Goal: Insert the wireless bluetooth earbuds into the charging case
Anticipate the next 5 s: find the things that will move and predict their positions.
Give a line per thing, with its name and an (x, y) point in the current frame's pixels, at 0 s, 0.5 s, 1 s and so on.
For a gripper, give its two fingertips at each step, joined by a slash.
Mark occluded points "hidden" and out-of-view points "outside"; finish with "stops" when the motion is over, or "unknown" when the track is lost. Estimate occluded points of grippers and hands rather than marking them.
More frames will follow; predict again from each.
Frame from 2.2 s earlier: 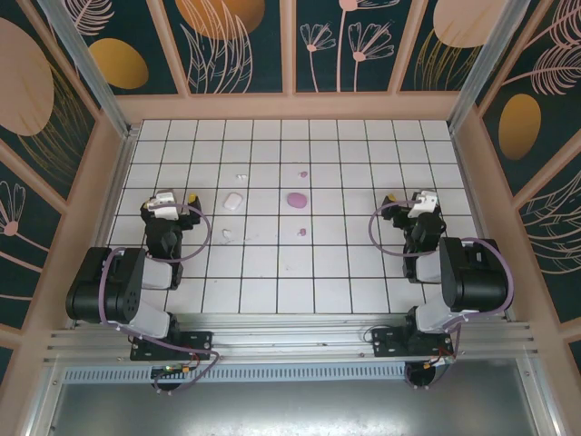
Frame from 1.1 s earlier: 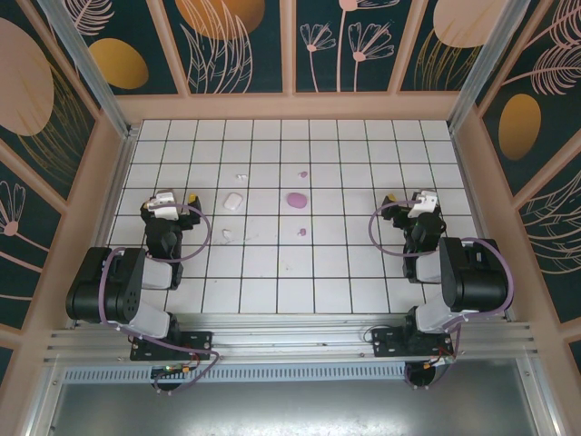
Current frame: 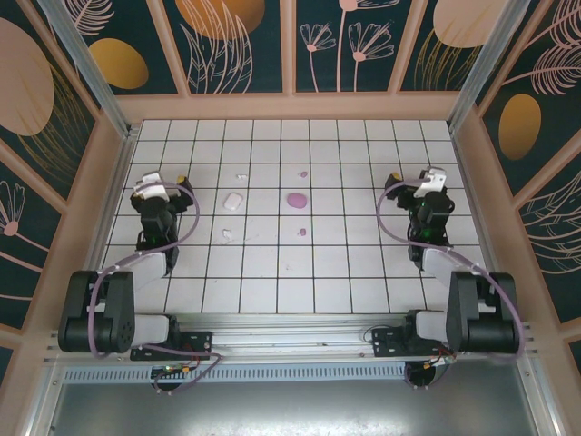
white charging case: (233, 202) (233, 202) (233, 202) hidden hidden hidden hidden (297, 207) (299, 208) (301, 208) (310, 201)
robot's left gripper: (146, 188)/(178, 179) (157, 183)/(187, 174) (203, 214)/(224, 212) (216, 200)/(236, 202) (223, 204)/(239, 208) (228, 205)/(238, 208) (247, 202)/(256, 208) (286, 202)/(292, 213) (291, 205)/(296, 216) (291, 206)/(297, 217) (282, 185)/(299, 208)
robot's right gripper: (396, 175)/(427, 180) (335, 187)/(365, 190) (309, 210)/(338, 210) (311, 211)/(340, 214) (313, 210)/(342, 214) (322, 204)/(350, 210) (322, 203)/(344, 210) (297, 209)/(313, 214) (298, 208)/(307, 211) (298, 209)/(301, 209) (312, 203)/(315, 203)

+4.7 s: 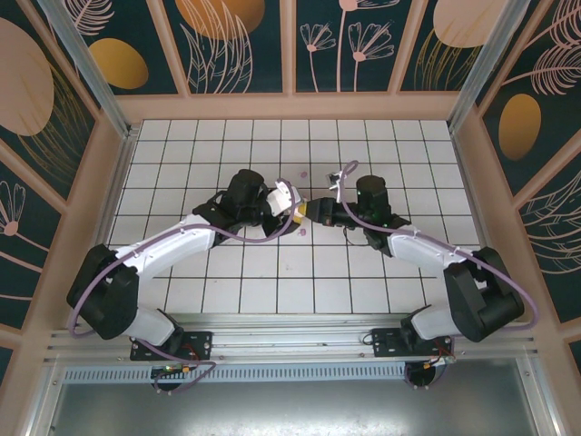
white charging case: (302, 208) (314, 196) (317, 188) (313, 189) (313, 188) (315, 188) (313, 189) (299, 200) (294, 208) stops
robot's left gripper: (292, 203)/(299, 219) (270, 173)/(289, 190) (289, 182)/(295, 189) (307, 190)/(309, 194) (309, 189)/(309, 191) (310, 189)/(310, 190) (305, 187)/(307, 189) (292, 199)/(294, 202) (293, 206)/(294, 209) (292, 210)/(293, 214) (292, 211)/(292, 215)
robot's right gripper: (300, 209)/(303, 209) (319, 197)/(321, 197) (320, 188)/(322, 188) (315, 192)/(316, 191) (315, 190)/(316, 189) (317, 189)/(318, 188) (320, 186)/(327, 181) (301, 202)/(312, 194) (299, 198)/(310, 190) (304, 209)/(314, 198) (294, 216)/(304, 205)

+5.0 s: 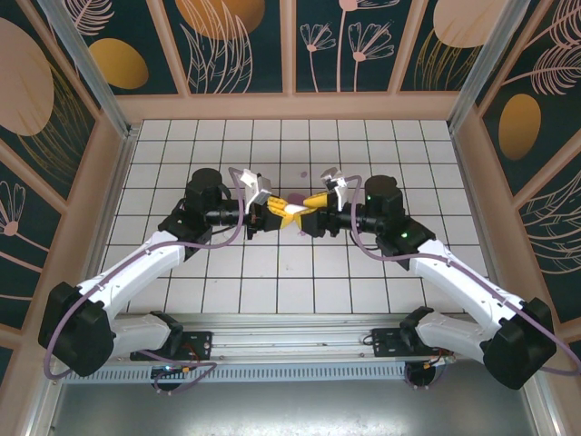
white charging case: (293, 212) (293, 209) (296, 213) (281, 206) (250, 200) (222, 199) (211, 200) (204, 200) (200, 201) stops
robot's left gripper: (292, 211)/(292, 214) (290, 209)/(291, 212) (290, 213)/(291, 217) (276, 203)/(277, 206) (244, 202)/(246, 204) (217, 203)/(220, 205) (206, 205)/(210, 207) (198, 206)/(202, 207) (195, 207)/(199, 208) stops
robot's right gripper: (295, 216)/(304, 204) (295, 211)/(307, 200) (303, 197)/(317, 189) (307, 192)/(321, 187) (293, 195)/(308, 196) (251, 211)/(260, 211) (228, 226)/(239, 225) (224, 228)/(236, 226) (223, 230)/(235, 227) (222, 233)/(234, 229) (225, 234)/(235, 231)

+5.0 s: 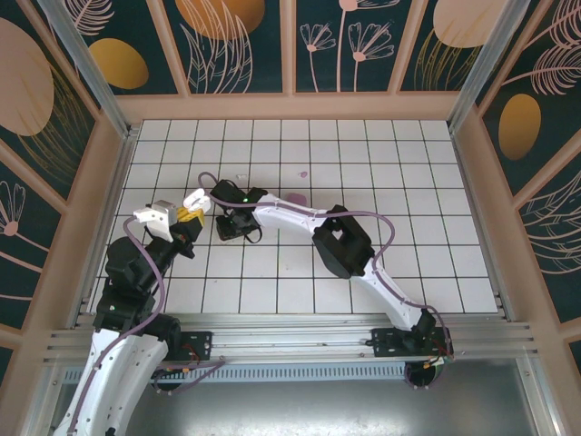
white charging case: (197, 202) (198, 203) (215, 205) (232, 205) (251, 202) (262, 186) (267, 179) stops
white earbud: hidden hidden hidden hidden hidden (282, 176) (268, 178) hidden hidden hidden hidden
robot's left gripper: (194, 209)/(198, 210) (195, 209)/(199, 210) (209, 213)/(212, 215) (224, 207)/(227, 209) (246, 204)/(248, 207) (258, 191)/(261, 193) (264, 184)/(267, 187) stops
robot's right gripper: (226, 234)/(235, 232) (233, 238)/(238, 236) (261, 220)/(267, 219) (275, 190)/(281, 190) (284, 169)/(289, 169) (287, 169)/(292, 167) (269, 176)/(274, 174) (263, 174)/(268, 173) (260, 174)/(264, 172) (257, 175)/(262, 173) (261, 173)/(266, 170)

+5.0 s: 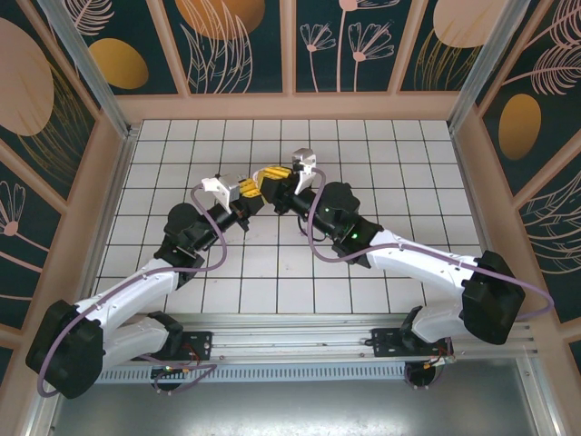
white charging case: (264, 179) (264, 180) (267, 182) (266, 183) (266, 184) (266, 184) (263, 183) (258, 183) (236, 182) (223, 187) (218, 191)
white earbud: hidden hidden hidden hidden (261, 185) (261, 185) hidden (252, 184) (231, 184) (218, 189) (214, 193)
robot's left gripper: (263, 183)/(266, 186) (263, 184)/(265, 187) (264, 187)/(266, 190) (263, 188)/(265, 191) (263, 189)/(266, 191) (263, 190)/(266, 193) (263, 186)/(265, 189) (260, 191)/(263, 194) (230, 186)/(233, 187) (219, 193)/(222, 194) (214, 196)/(217, 197)
robot's right gripper: (261, 173)/(266, 170) (262, 175)/(267, 172) (263, 181)/(268, 178) (261, 184)/(267, 179) (260, 185)/(268, 179) (260, 184)/(271, 178) (258, 177)/(269, 172) (265, 164)/(277, 160) (281, 146)/(294, 146) (249, 155)/(259, 154) (236, 169)/(244, 168)

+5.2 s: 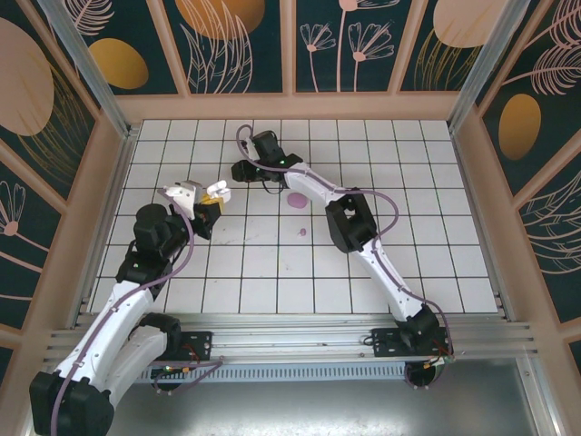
white charging case: (219, 193) (221, 195) (219, 194) (219, 197) (219, 200) (220, 202) (220, 202) (220, 202) (219, 202) stops
white earbud: (214, 194) (216, 197) (214, 196) (214, 199) (214, 202) (215, 204) (215, 203) (215, 204) (215, 204) stops
robot's left gripper: (215, 197)/(218, 199) (216, 200)/(219, 202) (214, 199)/(218, 201) (212, 201)/(216, 203) (213, 205)/(216, 207) stops
robot's right gripper: (234, 173)/(242, 172) (231, 169)/(240, 169) (231, 175)/(239, 174) (234, 182)/(238, 181) (250, 199)/(253, 198) (271, 217)/(278, 217) (260, 221)/(268, 220) (263, 216)/(270, 216) (263, 223)/(270, 223) (254, 233)/(262, 232) (239, 244)/(247, 242)

